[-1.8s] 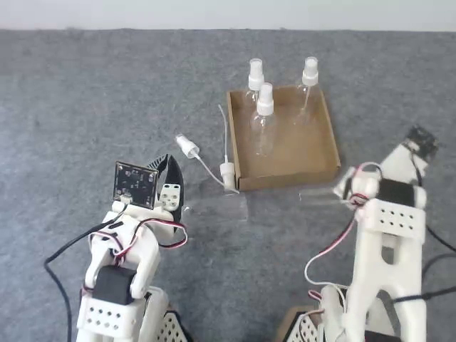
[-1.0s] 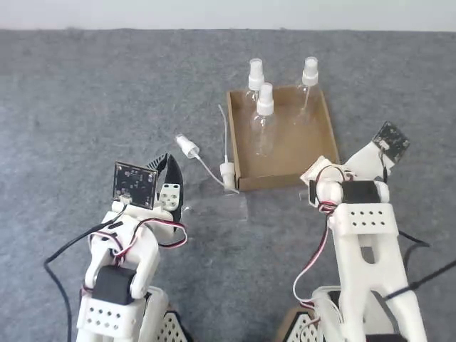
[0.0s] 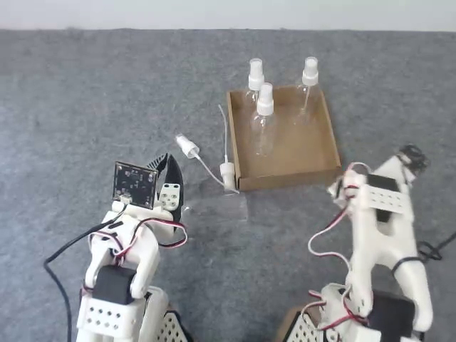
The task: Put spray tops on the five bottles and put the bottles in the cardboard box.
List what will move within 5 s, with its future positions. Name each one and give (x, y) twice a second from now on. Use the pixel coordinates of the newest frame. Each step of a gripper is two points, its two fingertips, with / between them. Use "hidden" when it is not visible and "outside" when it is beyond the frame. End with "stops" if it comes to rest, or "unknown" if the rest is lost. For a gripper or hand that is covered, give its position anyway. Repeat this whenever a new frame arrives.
clear plastic bottle: (359, 197) (394, 207) stops
white spray top with tube: (198, 157) (198, 157) (198, 157) (198, 157) (198, 157) (190, 159) (183, 160) (178, 162) (176, 164) (174, 169) (174, 180)
left gripper: (166, 154)/(170, 154) (165, 155)/(169, 155) (168, 152)/(179, 151) (171, 150)/(188, 146) (175, 148)/(198, 141) (167, 147)/(185, 140) (159, 145)/(171, 139) (158, 146)/(170, 141) (163, 147)/(175, 145) (167, 150)/(179, 150) (168, 155)/(181, 155)
right gripper: (350, 188)/(364, 208) (383, 206)/(406, 214) (383, 209)/(407, 213) (384, 211)/(408, 212) (384, 214)/(408, 211) stops

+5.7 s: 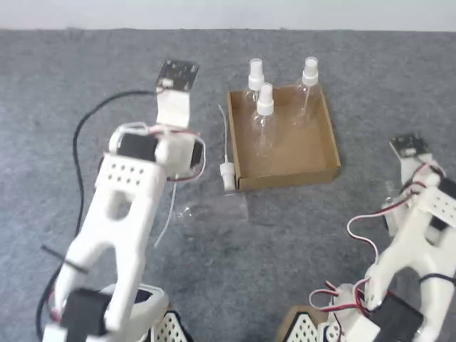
clear plastic bottle: (395, 206) (391, 199) (386, 193) (333, 189) (249, 188) (205, 199) (198, 202) (197, 199) (198, 193) (201, 191) (204, 188)
white spray top with tube: (173, 194) (170, 196) (166, 197) (152, 170) (130, 123) (123, 105) (140, 107) (154, 119) (162, 131) (170, 144) (181, 167)
left gripper: (170, 162)/(182, 163) (166, 165)/(178, 165) (161, 167)/(174, 167) (142, 140)/(159, 139) (114, 93)/(138, 91) (98, 71)/(126, 66) (116, 73)/(140, 67) (135, 88)/(157, 84) (146, 103)/(168, 101) (150, 106)/(173, 107) (144, 107)/(170, 108)
right gripper: (383, 214)/(408, 206) (377, 209)/(402, 198) (371, 204)/(396, 190) (317, 197)/(343, 180) (231, 190)/(258, 169) (184, 201)/(212, 178) (177, 205)/(204, 182) (171, 198)/(200, 175) (164, 189)/(194, 167) (169, 188)/(198, 166) (169, 180)/(198, 161)

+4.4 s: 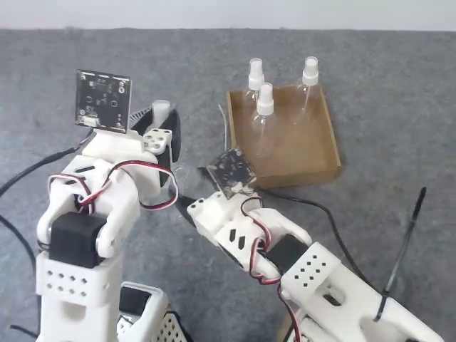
clear plastic bottle: (201, 192) (204, 188) (204, 188) (206, 190) (207, 190) (212, 185) (234, 160) (236, 133) (212, 133) (240, 139) (279, 123)
white spray top with tube: (167, 138) (181, 167) (182, 168) (184, 169) (186, 170) (192, 164) (218, 134) (220, 102) (194, 103) (231, 111) (277, 93)
left gripper: (152, 108)/(175, 108) (140, 100)/(169, 103) (153, 121)/(171, 122) (145, 110)/(162, 111) (147, 116)/(163, 118) (145, 124)/(160, 126) (128, 134)/(146, 134) (164, 153)/(201, 164) (177, 155)/(217, 175) (174, 151)/(214, 164) (174, 153)/(213, 166)
right gripper: (170, 190)/(198, 167) (169, 180)/(198, 161) (170, 181)/(199, 161) (171, 183)/(200, 163) (172, 183)/(201, 164) (178, 178)/(208, 160) (203, 149)/(237, 135) (203, 119)/(240, 106) (180, 122)/(215, 108) (213, 122)/(247, 111) (261, 107)/(291, 101)

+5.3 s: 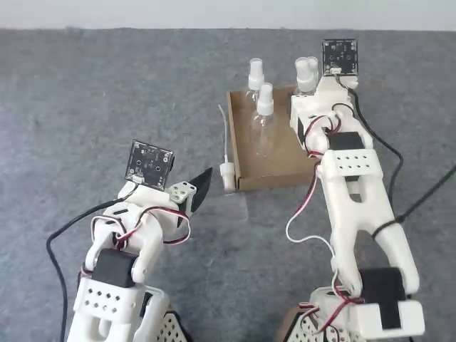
clear plastic bottle: (303, 114) (305, 121) (308, 127) (312, 131) (314, 133) stops
white spray top with tube: (305, 83) (308, 91) (312, 98) (317, 106) (320, 111) stops
left gripper: (173, 155)/(212, 167) (173, 155)/(212, 167) (173, 155)/(212, 167) (166, 153)/(206, 164) (155, 150)/(196, 159) (145, 149)/(187, 154) (135, 147)/(177, 150) (128, 150)/(163, 151) (123, 156)/(147, 156) (118, 162)/(131, 161) (117, 166)/(125, 166)
right gripper: (289, 98)/(317, 95) (291, 104)/(319, 102) (293, 109)/(322, 108) (295, 113)/(328, 112) (298, 123)/(334, 122) (305, 144)/(341, 142) (312, 164)/(347, 162) (313, 178)/(345, 175) (312, 188)/(338, 185) (311, 198)/(331, 195) (301, 202)/(318, 196)

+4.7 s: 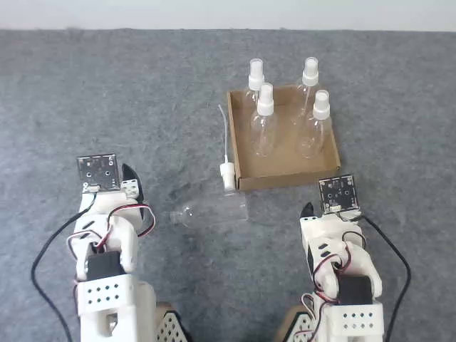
clear plastic bottle: (212, 212) (212, 212) (212, 212) (212, 212) (212, 212) (212, 212) (212, 212) (211, 207) (209, 201) (276, 198) (342, 194)
left gripper: (116, 164)/(124, 163) (118, 168)/(126, 168) (118, 169)/(126, 169) (118, 170)/(126, 170) (118, 171)/(126, 171) (118, 172)/(126, 172) (87, 174)/(95, 172) (81, 175)/(89, 172) (78, 175)/(86, 172) (123, 173)/(133, 171) (167, 171)/(180, 171)
right gripper: (310, 202)/(328, 199) (295, 202)/(311, 195) (228, 220)/(235, 195) (212, 225)/(214, 196) (211, 226)/(212, 196) (210, 227)/(209, 197) (213, 225)/(210, 199) (209, 220)/(213, 196) (204, 213)/(216, 191) (268, 207)/(284, 191) (331, 201)/(352, 192)

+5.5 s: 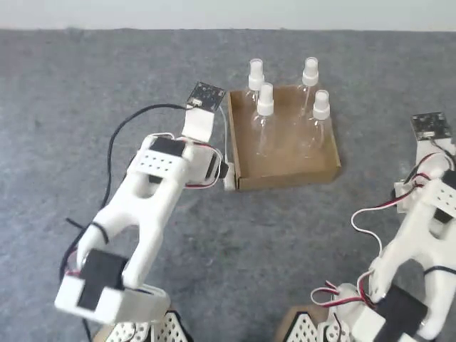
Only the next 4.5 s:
white spray top with tube: (227, 160) (226, 159) (226, 158) (226, 159) (223, 160) (208, 164) (193, 168) (187, 170) (184, 171) (161, 185)
left gripper: (212, 169)/(227, 170) (216, 169)/(229, 169) (214, 163)/(224, 164) (201, 157)/(209, 158) (215, 158)/(229, 158) (202, 162)/(217, 163) (189, 167)/(206, 169) (176, 155)/(190, 161) (181, 158)/(197, 165) (154, 170)/(168, 178)

